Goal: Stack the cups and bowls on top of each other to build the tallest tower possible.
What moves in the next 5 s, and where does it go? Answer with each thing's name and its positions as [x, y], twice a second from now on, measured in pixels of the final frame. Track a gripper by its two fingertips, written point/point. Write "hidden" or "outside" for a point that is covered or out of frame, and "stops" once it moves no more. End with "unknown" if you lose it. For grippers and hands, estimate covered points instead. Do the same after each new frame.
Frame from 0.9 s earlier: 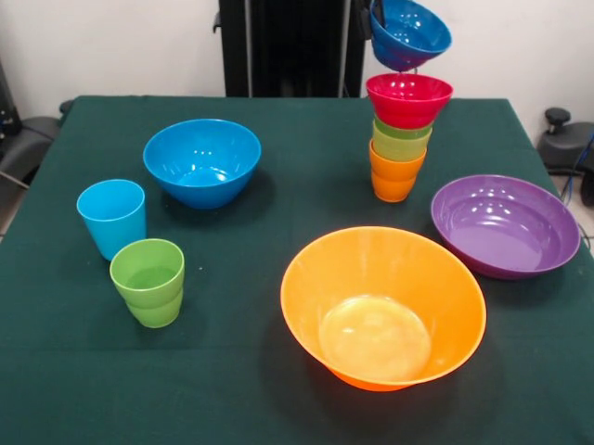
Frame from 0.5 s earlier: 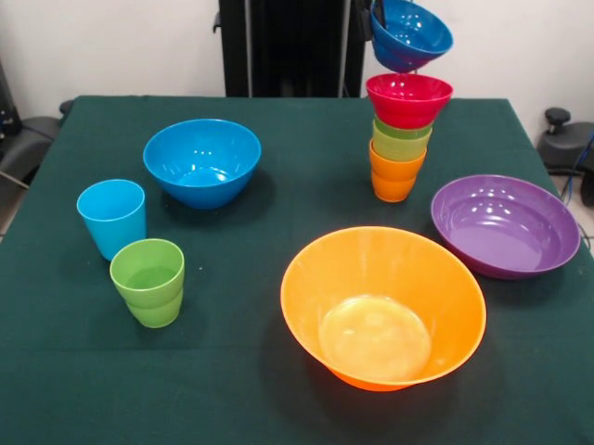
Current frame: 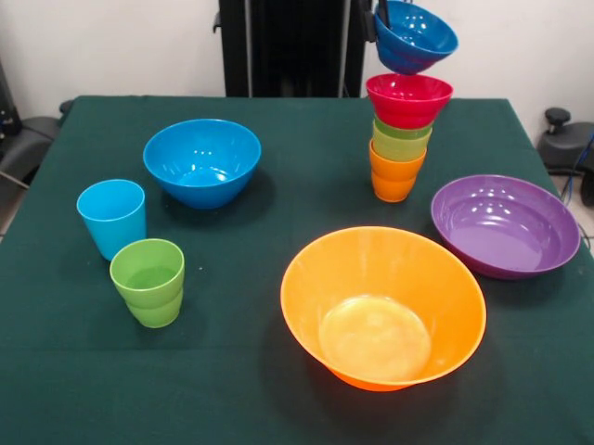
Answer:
small blue bowl: [415, 37] [420, 37] [417, 38] [413, 40] [416, 42] [424, 47] [420, 52] [424, 60] [425, 62] [427, 65] [424, 75]
gripper: [383, 38]/[383, 38] [388, 38]/[388, 38] [386, 39]/[386, 39] [381, 41]/[381, 41] [383, 43]/[383, 43] [391, 48]/[391, 48] [386, 54]/[386, 54] [389, 63]/[389, 63] [390, 64]/[390, 64] [392, 67]/[392, 67] [390, 76]/[390, 76]

